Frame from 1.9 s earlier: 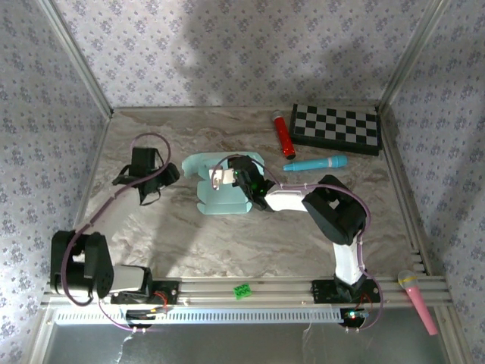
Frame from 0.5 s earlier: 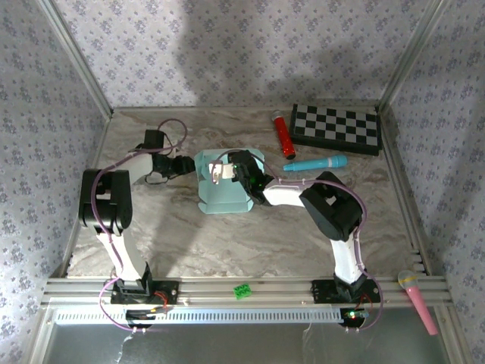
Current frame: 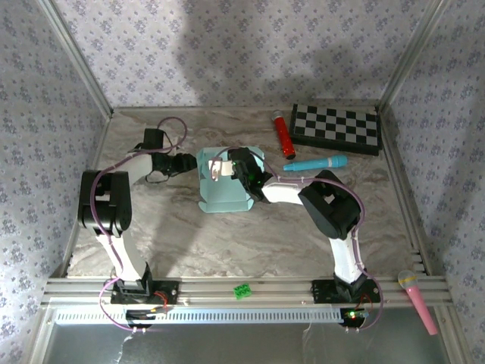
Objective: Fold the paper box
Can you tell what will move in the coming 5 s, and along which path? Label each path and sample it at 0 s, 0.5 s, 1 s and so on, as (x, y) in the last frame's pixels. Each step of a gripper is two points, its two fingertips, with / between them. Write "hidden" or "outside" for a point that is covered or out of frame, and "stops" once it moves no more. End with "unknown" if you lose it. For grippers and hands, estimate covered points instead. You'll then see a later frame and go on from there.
robot's left gripper: (187, 169)/(196, 166) (195, 169)/(203, 166) (196, 167)/(204, 164) (191, 166)/(198, 165) (210, 194)/(210, 194) (203, 193)/(203, 193) (202, 193)/(202, 193) (184, 176)/(188, 174) (173, 173)/(184, 169) (188, 173)/(198, 170) (195, 173)/(204, 172)

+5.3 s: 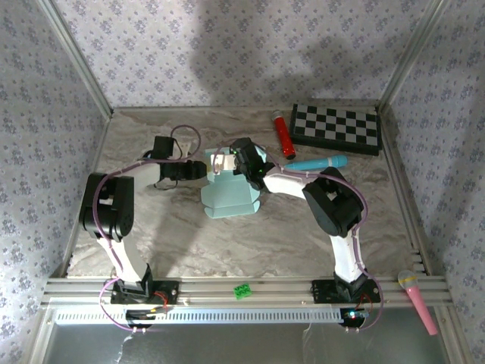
mint green paper box: (231, 181) (231, 181) (230, 181) (228, 180) (226, 179) (224, 178) (222, 178) (222, 176) (222, 175) (222, 177) (219, 187)
robot's left gripper: (197, 173)/(206, 171) (199, 172)/(208, 171) (201, 171)/(210, 171) (203, 171)/(213, 172) (197, 173)/(208, 174) (195, 171)/(205, 171) (195, 167)/(205, 167) (200, 162)/(207, 163) (202, 160)/(206, 161) (202, 162)/(203, 162) (198, 169)/(199, 169)
robot's right gripper: (233, 151)/(233, 150) (233, 151)/(233, 150) (232, 151)/(232, 151) (232, 151)/(232, 151) (230, 153)/(230, 152) (228, 155)/(228, 155) (228, 156)/(228, 156) (228, 157)/(228, 157) (226, 155)/(226, 155) (225, 155)/(225, 154) (224, 167)/(227, 152)

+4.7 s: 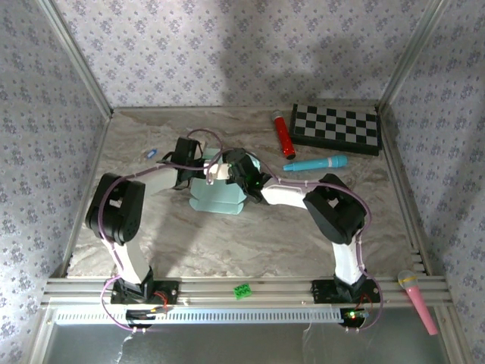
mint green paper box: (222, 180) (217, 191) (221, 189) (223, 187) (223, 189) (222, 188) (220, 182) (218, 175) (218, 174) (221, 174) (224, 173)
robot's left gripper: (202, 166)/(203, 166) (195, 176)/(196, 176) (199, 179)/(200, 179) (201, 178)/(202, 178) (202, 179)/(203, 179) (201, 178)/(202, 178) (196, 176)/(197, 176) (191, 170)/(191, 169) (190, 169)/(190, 169) (191, 169)/(192, 169) (194, 169)/(195, 169)
robot's right gripper: (225, 161)/(225, 153) (230, 162)/(236, 146) (282, 164)/(294, 158) (268, 171)/(277, 165) (257, 175)/(264, 169) (249, 174)/(255, 168) (258, 167)/(267, 162) (250, 176)/(253, 175) (247, 177)/(249, 176) (250, 178)/(252, 177) (255, 177)/(257, 176)

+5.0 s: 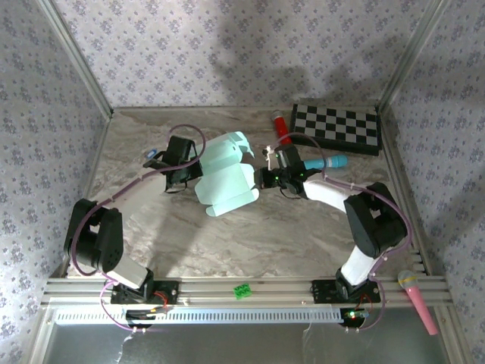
mint green paper box: (224, 173) (226, 174) (222, 182) (223, 183) (224, 183) (225, 182) (225, 181) (226, 180) (229, 176) stops
robot's right gripper: (255, 177)/(257, 177) (256, 178)/(258, 178) (265, 171)/(273, 169) (262, 170)/(270, 164) (253, 167)/(258, 160) (252, 160)/(257, 154) (245, 163)/(250, 157) (240, 160)/(245, 154) (240, 153)/(244, 149) (242, 147)/(244, 145) (242, 147)/(243, 146)

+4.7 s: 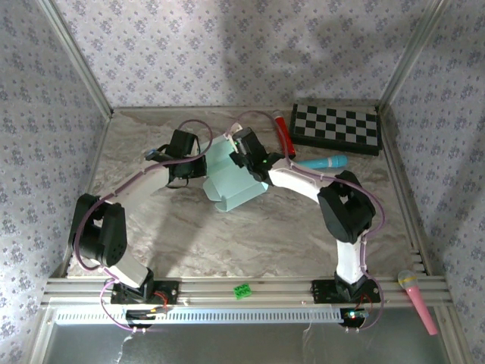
mint green paper box: (232, 172) (231, 175) (231, 177) (231, 177) (231, 176) (231, 175) (231, 176) (230, 179) (230, 181) stops
robot's right gripper: (242, 145)/(244, 144) (241, 149)/(243, 148) (240, 151)/(245, 147) (237, 154)/(245, 149) (242, 150)/(244, 149) (243, 145)/(245, 144) (244, 146)/(247, 145) (237, 157)/(247, 151) (237, 164)/(249, 159) (234, 165)/(249, 158) (231, 162)/(250, 153)

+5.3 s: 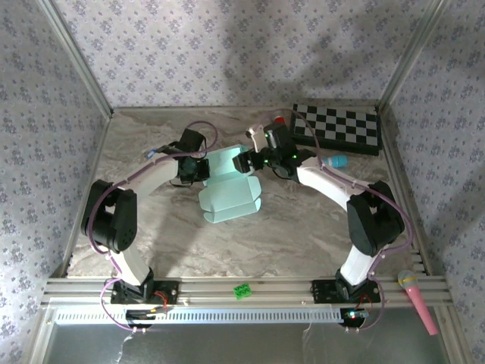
robot's right gripper: (237, 159)/(255, 150) (248, 163)/(262, 158) (246, 159)/(257, 154) (242, 156)/(252, 152) (238, 157)/(248, 153) (236, 157)/(245, 153) (233, 159)/(245, 153) (235, 159)/(244, 154) (237, 156)/(243, 152) (242, 154)/(249, 151) (237, 160)/(253, 152)

